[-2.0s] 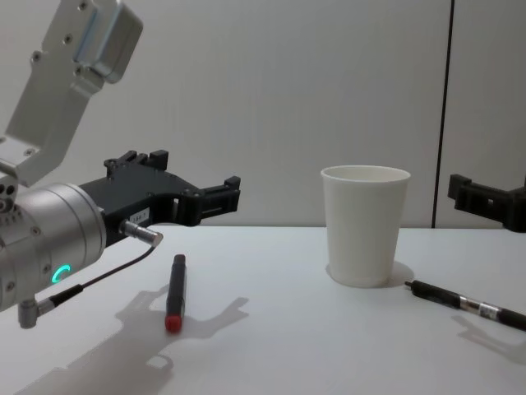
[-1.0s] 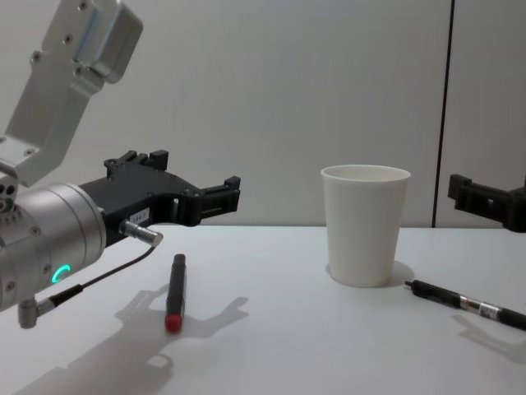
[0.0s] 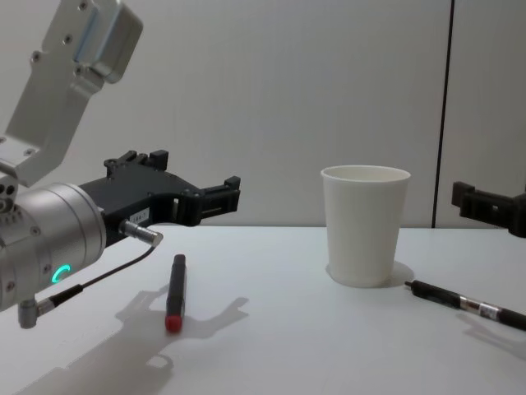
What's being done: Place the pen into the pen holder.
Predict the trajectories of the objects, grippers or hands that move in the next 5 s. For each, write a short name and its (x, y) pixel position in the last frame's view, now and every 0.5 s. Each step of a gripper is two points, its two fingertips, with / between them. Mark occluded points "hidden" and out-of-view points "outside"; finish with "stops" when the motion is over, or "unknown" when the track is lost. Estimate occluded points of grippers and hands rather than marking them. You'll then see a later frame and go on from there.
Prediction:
right gripper: (459, 189)/(524, 183) (470, 210)/(524, 196) (468, 232)/(524, 210) (464, 249)/(524, 221) (459, 269)/(520, 239) (454, 288)/(514, 257) (450, 308)/(508, 275) (447, 310)/(506, 282) (445, 310)/(504, 284) (443, 308)/(501, 282) (440, 304)/(499, 278)

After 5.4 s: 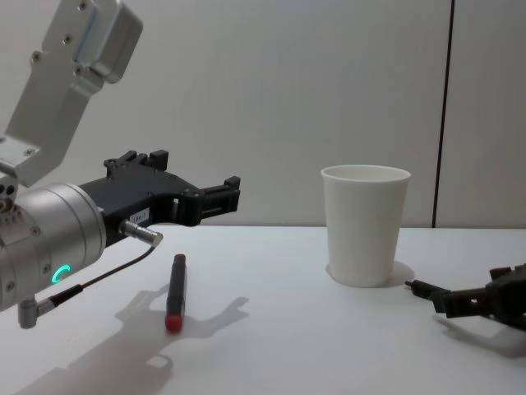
black ballpoint pen: (474, 306) (474, 306) (474, 306) (475, 306) (477, 307) (478, 293) (487, 244) (508, 161) (510, 84) (489, 32) (444, 40)
right gripper: (438, 300)/(497, 276) (438, 304)/(498, 280) (442, 307)/(494, 284) (451, 305)/(486, 288) (462, 303)/(481, 292) (466, 288)/(479, 280) (475, 238)/(488, 233) (497, 155)/(510, 151) (499, 75)/(511, 71) (479, 20)/(490, 16) (435, 28)/(447, 24)

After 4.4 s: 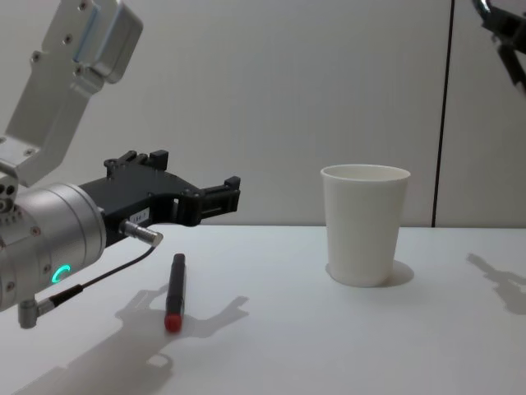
black ballpoint pen: (498, 30) (453, 38) (408, 46) (392, 63) (376, 79) (373, 97) (364, 112) (358, 119) (359, 189) (357, 204) (356, 204)
right gripper: (487, 19)/(499, 15) (443, 26)/(455, 23) (399, 34)/(412, 30) (383, 50)/(397, 47) (367, 67)/(383, 63) (363, 85)/(379, 82) (355, 101)/(372, 97) (347, 107)/(364, 104) (332, 105)/(370, 105) (335, 96)/(395, 100) (382, 78)/(450, 91)

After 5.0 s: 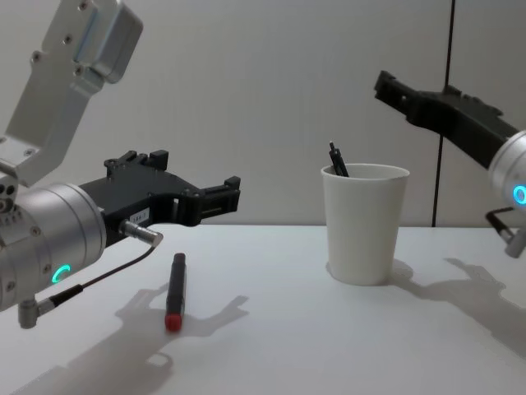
left gripper: (161, 156)/(233, 182) (161, 156)/(233, 182) (161, 156)/(233, 182) (161, 156)/(233, 182) (161, 156)/(233, 182) (159, 174)/(231, 197) (154, 199)/(227, 219) (146, 231)/(218, 248) (142, 251)/(213, 265) (143, 263)/(213, 275) (143, 277)/(214, 286)
right gripper: (382, 78)/(450, 91) (407, 82)/(476, 97) (430, 119)/(502, 127) (449, 166)/(522, 162) (455, 181)/(524, 175) stops

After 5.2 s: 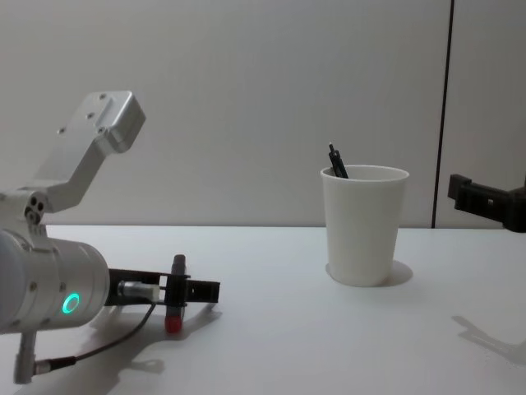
black marker with red ends: (176, 294) (176, 294) (177, 294) (178, 295) (178, 295) (178, 294) (179, 294) (178, 294) (173, 278) (185, 234) (208, 179)
left gripper: (144, 282)/(214, 291) (143, 285)/(212, 295) (149, 285)/(208, 294) (156, 286)/(206, 294) (161, 286)/(206, 293) (167, 286)/(204, 292) (178, 289)/(198, 293) (180, 290)/(193, 293) (174, 274)/(187, 277) (182, 229)/(197, 233) (199, 173)/(216, 178)

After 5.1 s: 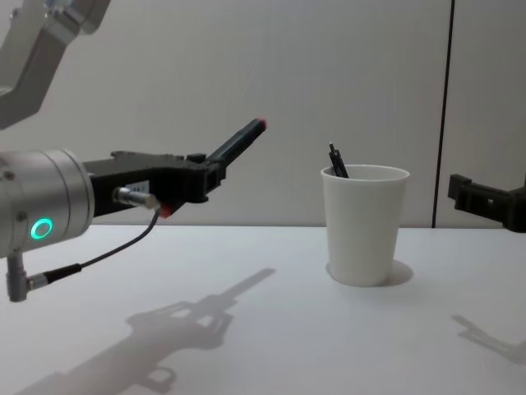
black marker with red ends: (213, 168) (269, 137) (341, 120) (398, 118) (420, 118) (426, 118) stops
left gripper: (202, 161)/(220, 167) (256, 131)/(275, 137) (324, 114)/(343, 123) (375, 113)/(395, 122) (398, 113)/(416, 123) (403, 113)/(422, 124) stops
right gripper: (456, 182)/(524, 177) (456, 182)/(524, 177) (456, 182)/(524, 177) (458, 180)/(524, 176) (461, 175)/(524, 175) (492, 161)/(524, 178) (516, 146)/(524, 185) (506, 120)/(524, 177) (476, 93)/(508, 160) (453, 69)/(483, 141) (445, 50)/(474, 127)

